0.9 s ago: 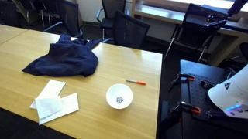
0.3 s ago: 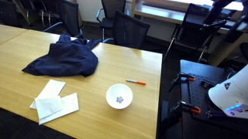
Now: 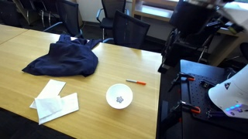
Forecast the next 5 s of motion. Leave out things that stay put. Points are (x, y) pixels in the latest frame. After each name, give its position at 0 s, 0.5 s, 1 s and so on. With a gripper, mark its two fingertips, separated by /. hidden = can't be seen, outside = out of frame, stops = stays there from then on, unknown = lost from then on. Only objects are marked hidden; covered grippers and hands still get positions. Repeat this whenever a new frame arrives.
white bowl with flower pattern: (119, 97) (119, 97) (119, 97) (119, 96) (116, 95) (115, 86) (127, 71) (137, 64) (139, 64) (138, 67) (132, 63)
gripper: (163, 56)/(161, 71) (145, 79)/(138, 90) (138, 86)/(130, 94) (132, 86)/(125, 91) (124, 87)/(122, 89) (121, 83)/(120, 83) (137, 67)/(136, 67) (150, 66)/(149, 66) (148, 64)/(147, 64) (148, 68)/(147, 68) (143, 63)/(142, 62)

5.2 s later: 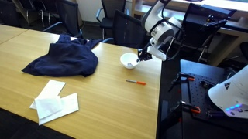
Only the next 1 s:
white bowl with flower pattern: (130, 61) (124, 63) (124, 63)
gripper: (139, 62)/(138, 62) (134, 64)/(131, 63) (144, 61)/(135, 60)

